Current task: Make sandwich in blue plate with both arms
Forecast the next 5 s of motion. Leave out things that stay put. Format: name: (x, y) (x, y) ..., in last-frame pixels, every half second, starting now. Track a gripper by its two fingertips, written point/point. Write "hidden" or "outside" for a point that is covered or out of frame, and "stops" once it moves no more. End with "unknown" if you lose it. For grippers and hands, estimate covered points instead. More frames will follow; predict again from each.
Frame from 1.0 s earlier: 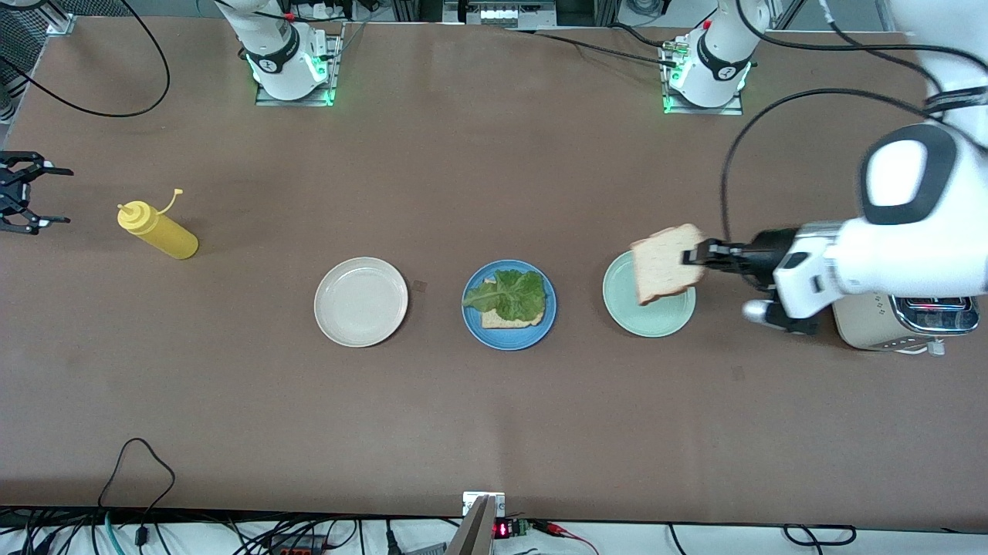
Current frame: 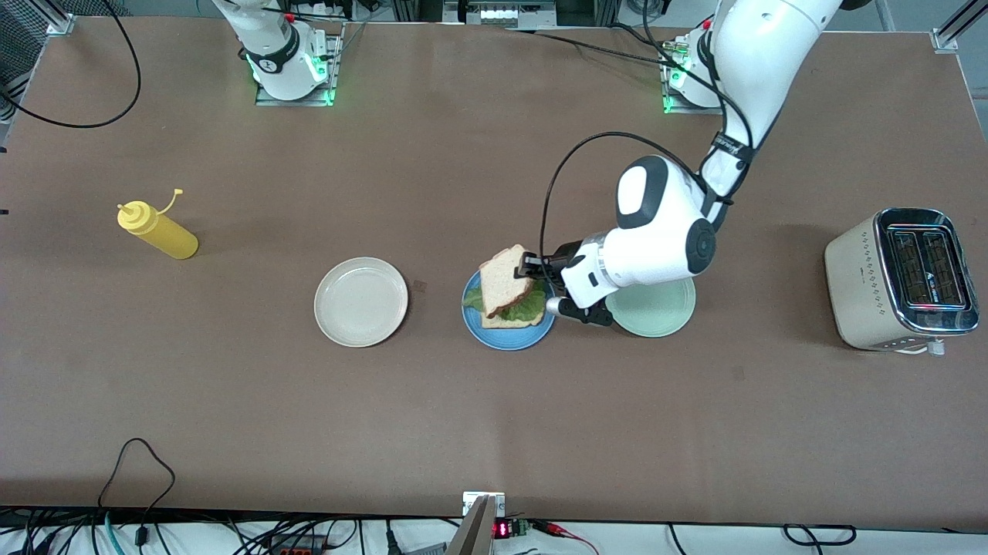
robot's left gripper: (514, 273)/(518, 274) (504, 280)/(507, 281) (507, 283)/(511, 285) (512, 288)/(524, 293) (527, 301)/(552, 313) (550, 310)/(579, 328) (608, 304)/(641, 323) (722, 309)/(766, 327) (792, 299)/(848, 306) (825, 251)/(884, 251) (814, 215)/(873, 216)
robot's right gripper: (11, 210)/(9, 153) (43, 215)/(45, 150) (87, 222)/(111, 164) (90, 213)/(143, 181) (94, 213)/(149, 202) (57, 228)/(118, 222) (53, 210)/(115, 203) (64, 203)/(124, 202) stops

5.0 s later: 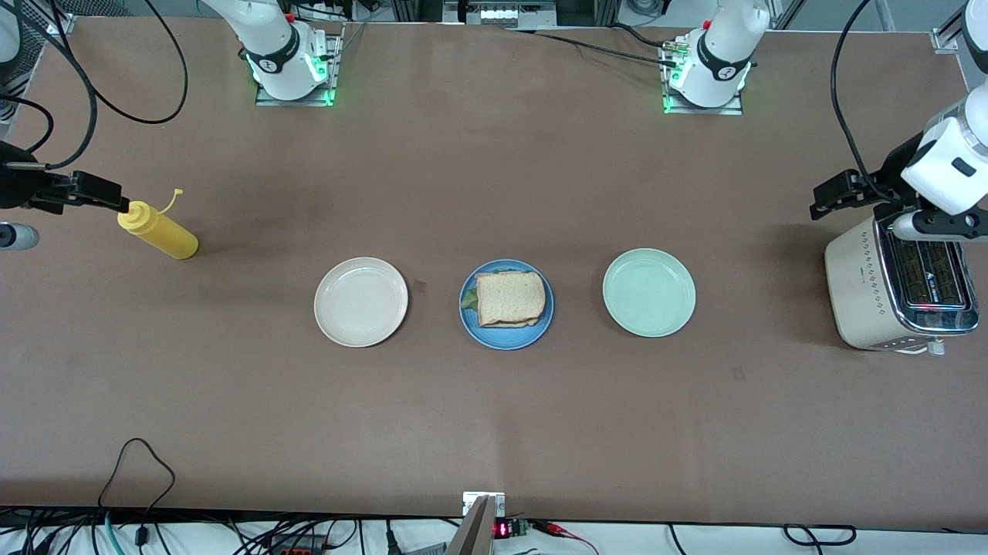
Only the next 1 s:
robot's left gripper: (814, 215)/(873, 216) (819, 197)/(879, 198) (822, 196)/(882, 197)

